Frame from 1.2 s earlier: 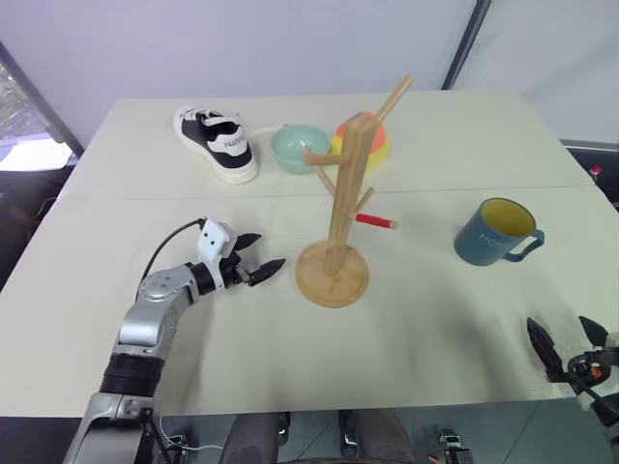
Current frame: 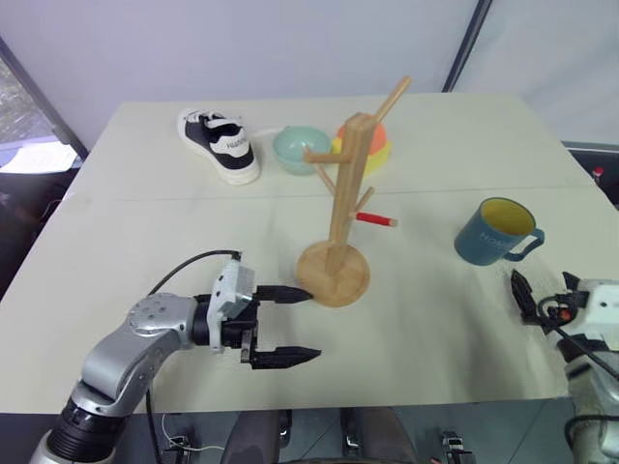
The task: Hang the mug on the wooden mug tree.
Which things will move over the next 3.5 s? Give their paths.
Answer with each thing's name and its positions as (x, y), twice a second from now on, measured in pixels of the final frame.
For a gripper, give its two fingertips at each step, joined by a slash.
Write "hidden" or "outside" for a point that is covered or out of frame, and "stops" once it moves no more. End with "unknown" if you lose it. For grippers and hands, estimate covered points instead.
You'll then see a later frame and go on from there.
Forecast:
blue mug with yellow interior: (496, 232) (496, 232) (495, 233) (471, 248) (426, 265) (399, 264) (381, 261) (363, 257)
left gripper: (313, 296)/(321, 352) (324, 292)/(332, 350) (323, 288)/(333, 345) (312, 277)/(324, 330) (291, 258)/(306, 306) (279, 242)/(295, 288) stops
right gripper: (514, 270)/(564, 272) (508, 255)/(556, 258) (508, 247)/(546, 249) (492, 245)/(501, 241) (441, 233)/(445, 226) (403, 215)/(406, 207) (383, 214)/(386, 198) (365, 225)/(373, 187)

